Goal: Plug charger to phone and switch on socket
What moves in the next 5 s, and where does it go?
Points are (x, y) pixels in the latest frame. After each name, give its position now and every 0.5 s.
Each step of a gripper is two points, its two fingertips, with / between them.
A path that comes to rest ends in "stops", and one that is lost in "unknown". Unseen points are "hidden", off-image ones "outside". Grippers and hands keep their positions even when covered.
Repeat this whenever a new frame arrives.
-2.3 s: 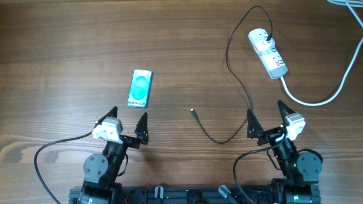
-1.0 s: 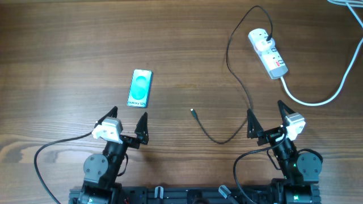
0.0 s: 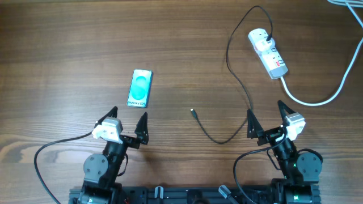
robot's left gripper: (117, 108)/(145, 113) (117, 108)/(145, 113) (117, 108)/(145, 113) (113, 104)/(141, 108) (80, 84)/(116, 90) (119, 68)/(150, 60) (126, 70)/(155, 62) (127, 77)/(155, 71) (129, 78)/(155, 73) (129, 85)/(154, 80) (130, 89)/(155, 88)

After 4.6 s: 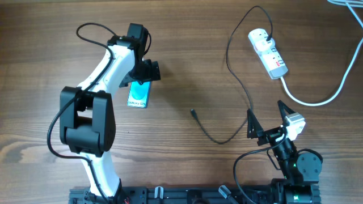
robot's left gripper: (129, 84)/(155, 79) (130, 90)/(154, 90) (133, 90)/(154, 91) (134, 90)/(157, 88) (133, 96)/(158, 92) (135, 90)/(159, 85) (136, 85)/(160, 81) (135, 85)/(159, 80) (135, 84)/(159, 79) (135, 87)/(157, 83) (133, 90)/(157, 86)
robot's right gripper: (249, 110)/(278, 101) (249, 110)/(278, 101) (249, 110)/(278, 101) (249, 110)/(278, 101) (249, 110)/(278, 101) (249, 110)/(278, 101) (250, 110)/(278, 101) (242, 113)/(263, 107) (241, 83)/(264, 85) (231, 94)/(248, 96) (226, 97)/(245, 96)

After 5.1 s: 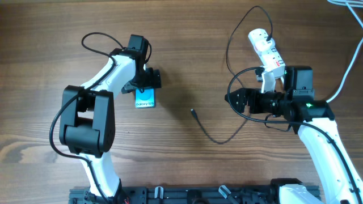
blue-screen Galaxy phone: (145, 89) (145, 89) (144, 89) (144, 89) (145, 89) (151, 90) (159, 92) stops
robot's left gripper: (133, 90)/(157, 86) (134, 90)/(156, 87) (136, 90)/(154, 88) (138, 90)/(153, 88) (139, 90)/(154, 88) (146, 91)/(160, 88) (154, 92)/(168, 90) (155, 92)/(169, 90) stops
robot's right gripper: (226, 97)/(245, 97) (226, 98)/(245, 97) (226, 98)/(245, 97) (221, 103)/(239, 100) (198, 107)/(214, 99) (160, 114)/(173, 105) (159, 108)/(169, 103) (163, 100)/(168, 100) (164, 100)/(169, 100) (163, 100)/(165, 100) (165, 96)/(165, 96)

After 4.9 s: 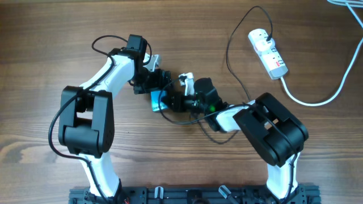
blue-screen Galaxy phone: (159, 92) (157, 91) (161, 83) (165, 81) (166, 84) (171, 86) (173, 87) (162, 82) (143, 88) (143, 93) (144, 94)
robot's left gripper: (153, 91)/(173, 89) (153, 89)/(169, 83) (162, 84)/(171, 80) (166, 78)/(167, 78) (169, 82)/(172, 78) (179, 89)/(182, 88) (181, 90)/(182, 89) (170, 83)/(170, 83) (146, 93)/(147, 92) (142, 96)/(143, 96) (141, 97)/(145, 97)
robot's right gripper: (162, 99)/(163, 99) (165, 97)/(166, 97) (166, 94)/(166, 94) (167, 95)/(168, 95) (167, 98)/(167, 98) (172, 98)/(172, 98) (175, 100)/(175, 101) (175, 98)/(177, 102) (175, 97)/(183, 99) stops

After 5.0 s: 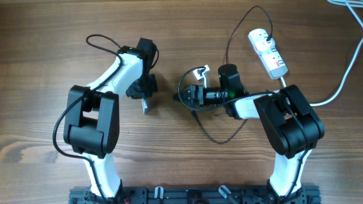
blue-screen Galaxy phone: (144, 94) (142, 94) (139, 93) (140, 89) (145, 79) (150, 69) (145, 69) (137, 69) (135, 70) (140, 70) (143, 70)
robot's left gripper: (141, 97)/(145, 97) (137, 100)/(140, 99) (136, 101)/(141, 99) (137, 99)/(141, 98) (139, 98)/(139, 98) (159, 71)/(159, 70) (143, 71)/(143, 71) (140, 71)/(140, 71) (142, 72)/(142, 72) (151, 72)/(151, 71) (150, 72)/(151, 71)
robot's right gripper: (174, 97)/(183, 98) (174, 98)/(183, 98) (174, 98)/(183, 98) (174, 98)/(183, 98) (174, 98)/(183, 98) (174, 98)/(183, 98) (174, 98)/(183, 99) (184, 97)/(203, 99) (208, 95)/(227, 91) (189, 123)/(201, 114) (189, 124)/(199, 114)

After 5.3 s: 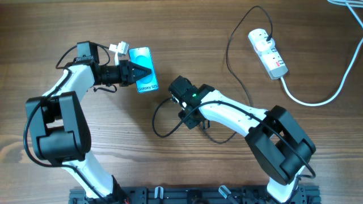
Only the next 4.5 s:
black charger cable: (237, 78) (237, 78) (237, 78) (236, 78) (229, 80) (235, 78) (238, 78) stops
robot's right gripper: (191, 119)/(197, 114) (193, 116)/(196, 114) (194, 117)/(197, 115) (187, 120)/(187, 119) (178, 124)/(179, 123) (195, 112)/(204, 107) (187, 119)/(196, 112) (193, 115)/(195, 113) (195, 117)/(195, 117) (194, 119)/(195, 118)

